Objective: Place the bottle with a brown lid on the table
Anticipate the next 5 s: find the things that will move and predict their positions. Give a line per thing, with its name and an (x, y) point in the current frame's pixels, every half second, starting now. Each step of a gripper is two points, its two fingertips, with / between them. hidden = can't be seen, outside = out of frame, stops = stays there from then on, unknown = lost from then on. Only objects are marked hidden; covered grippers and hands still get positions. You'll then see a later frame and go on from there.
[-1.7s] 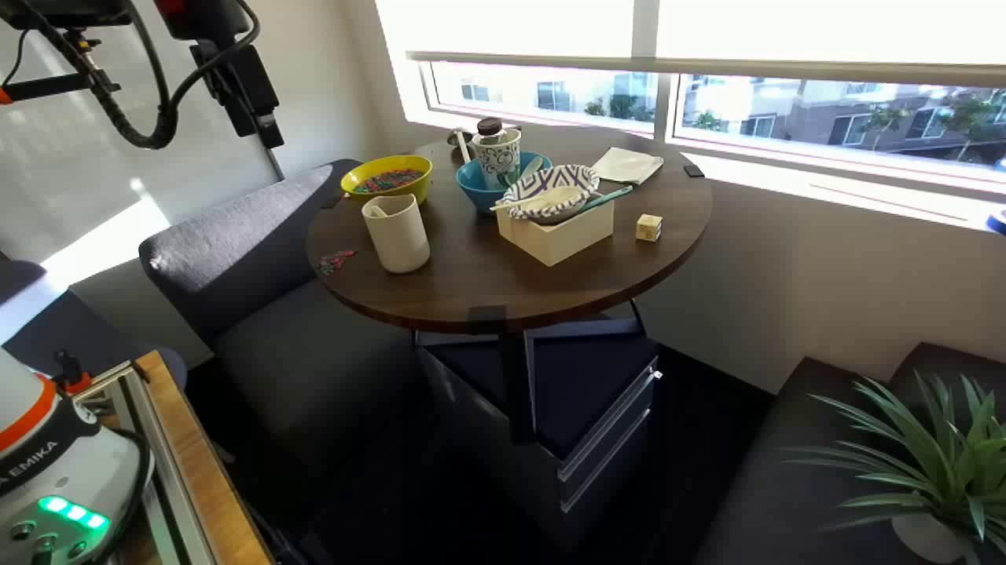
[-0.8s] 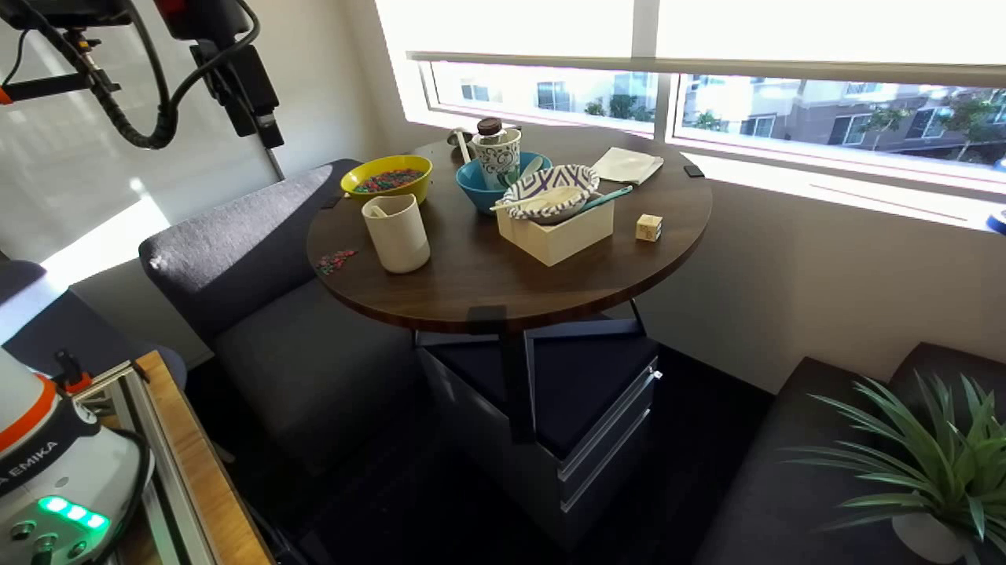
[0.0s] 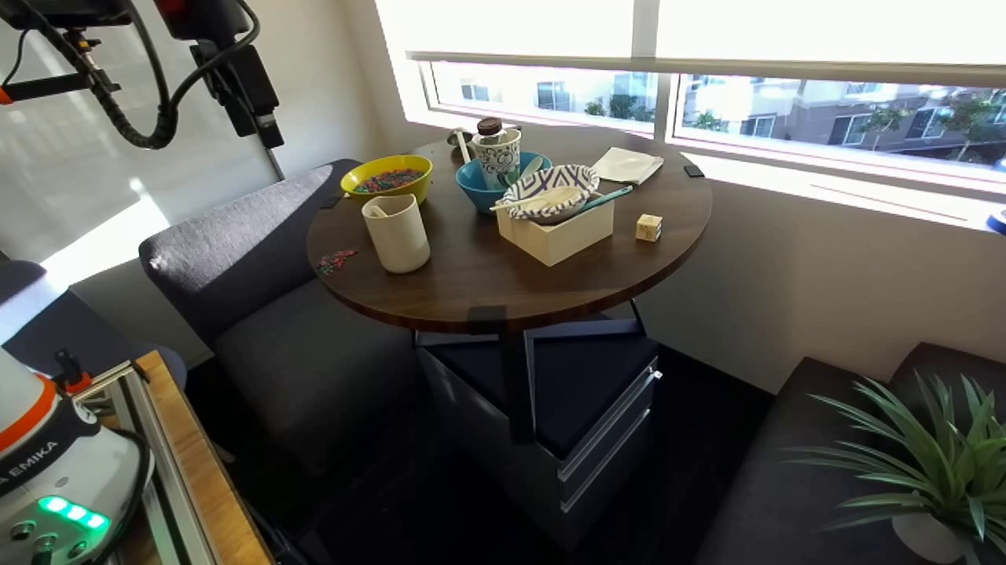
gripper: (275, 146)/(249, 136) (313, 101)/(289, 91) (355, 7)/(332, 4) outside outside (415, 72)/(389, 65) (445, 101)/(419, 92) (454, 114)/(429, 104) (486, 129)/(464, 118) (496, 130)/(475, 118) (502, 133)/(480, 120)

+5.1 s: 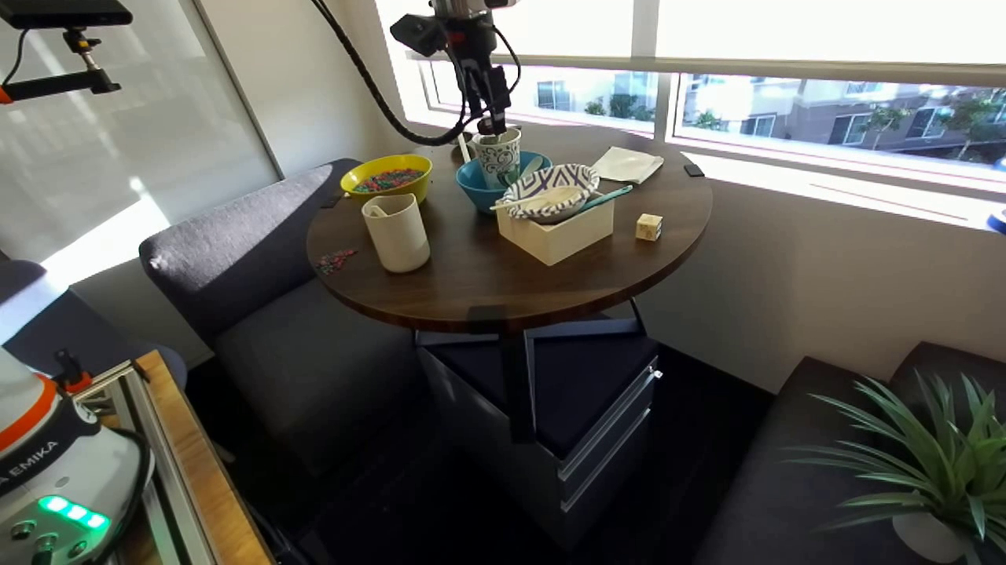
bottle with a brown lid: (495, 151) (495, 151) (497, 151) (485, 120) (471, 84) (480, 91) (484, 109) (461, 135) (444, 153) (457, 182) (472, 222)
gripper: (500, 135)/(478, 121) (504, 137)/(483, 124) (503, 138)/(491, 130) (501, 114)/(489, 107) (482, 60)/(467, 57) (491, 47)/(477, 45) (503, 88)/(494, 82) (464, 114)/(459, 103) (449, 136)/(445, 123) (457, 165)/(453, 152) (482, 209)/(479, 193)

